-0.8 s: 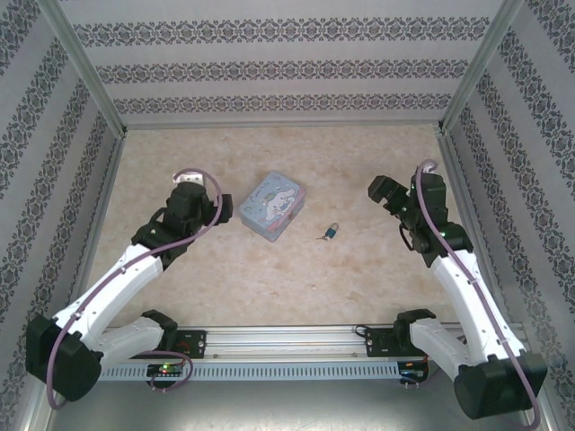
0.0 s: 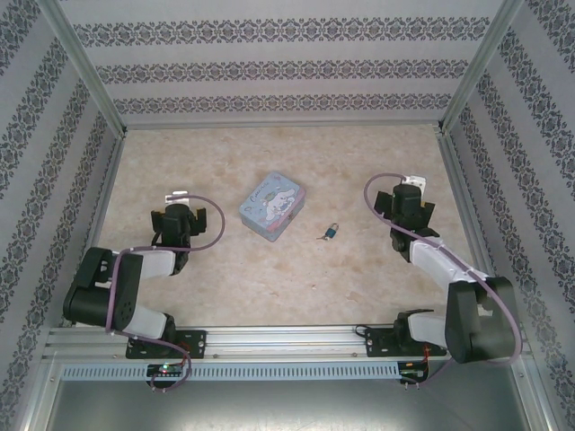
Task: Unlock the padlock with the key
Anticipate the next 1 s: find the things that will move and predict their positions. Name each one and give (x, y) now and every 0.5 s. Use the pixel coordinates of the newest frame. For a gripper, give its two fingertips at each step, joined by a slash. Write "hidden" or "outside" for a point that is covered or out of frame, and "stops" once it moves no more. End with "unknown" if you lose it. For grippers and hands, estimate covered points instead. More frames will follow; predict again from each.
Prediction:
robot's right gripper: (388, 195)/(420, 204) (375, 203)/(406, 206) (378, 196)/(409, 199)

